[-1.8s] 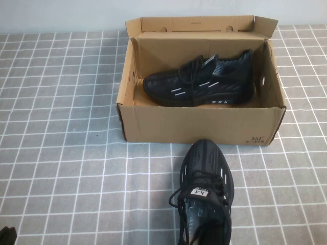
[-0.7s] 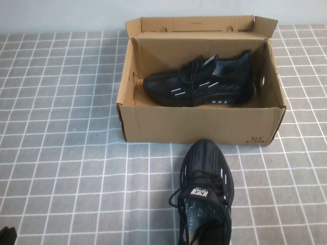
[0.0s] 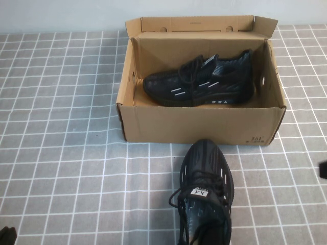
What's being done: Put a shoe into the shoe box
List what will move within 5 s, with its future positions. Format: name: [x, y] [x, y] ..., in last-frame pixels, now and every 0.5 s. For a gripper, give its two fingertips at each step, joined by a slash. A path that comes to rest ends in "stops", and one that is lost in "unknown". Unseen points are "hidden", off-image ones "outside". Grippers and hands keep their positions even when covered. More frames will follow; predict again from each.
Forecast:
black sneaker: [206, 197] [206, 197] [206, 197] [206, 197] [208, 197] [205, 176] [203, 155] [195, 136] [184, 119] [179, 99] [189, 89]
robot's left gripper: [9, 236]/[9, 236] [9, 236]/[9, 236] [9, 236]/[9, 236] [9, 236]/[9, 236] [9, 236]/[9, 236] [9, 236]/[9, 236] [9, 236]/[9, 236] outside outside [105, 101]/[105, 101] [183, 75]/[211, 102]
robot's right gripper: [322, 175]/[322, 175] [213, 217]/[213, 215] [202, 210]/[209, 181] [204, 196]/[211, 173] [208, 189]/[209, 186] [224, 135]/[224, 134] [206, 86]/[206, 85] [194, 80]/[194, 79] [179, 65]/[179, 64] [187, 51]/[188, 51] [202, 41]/[203, 40]

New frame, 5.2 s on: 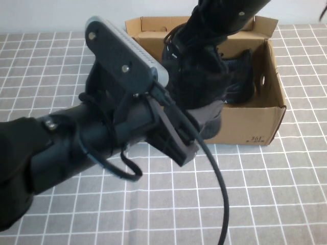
black sneaker: [193, 85] [185, 85] [192, 81] [195, 80] [198, 81] [193, 85] [188, 90] [197, 79] [205, 67] [210, 67] [209, 79]
robot's left gripper: [174, 68]/[212, 103] [152, 68]/[191, 89] [163, 79]/[199, 100] [167, 86]/[182, 94] [164, 87]/[165, 88] [162, 84]/[163, 85] [151, 89]/[152, 90] [163, 58]/[163, 59] [167, 37]/[167, 37] [179, 51]/[180, 52] [180, 65]/[181, 65]
robot's right gripper: [200, 40]/[200, 39] [195, 42]/[196, 41] [195, 44]/[196, 43] [193, 48]/[194, 47] [193, 50]/[194, 49] [195, 48]/[197, 47] [204, 31]/[217, 22] outside outside outside outside

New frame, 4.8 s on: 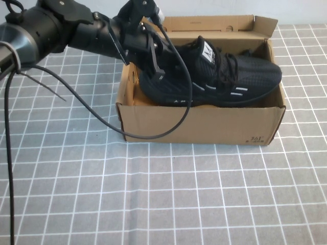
black sneaker: [208, 77] [211, 84] [210, 86] [207, 93] [205, 97] stops
robot's left gripper: [180, 58]/[180, 58] [183, 70]/[183, 71] [185, 69]/[185, 70] [183, 93]/[183, 93] [180, 79]/[190, 91] [163, 21]/[169, 26] outside outside outside [11, 204]/[11, 204] [12, 205]/[12, 205]

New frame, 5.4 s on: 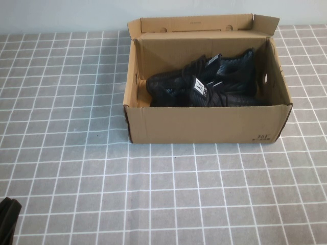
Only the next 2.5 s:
robot's left gripper: [12, 205]/[12, 205] [12, 205]/[12, 205] [12, 205]/[12, 205] [12, 205]/[12, 205] [12, 205]/[12, 205] [0, 199]/[0, 199]

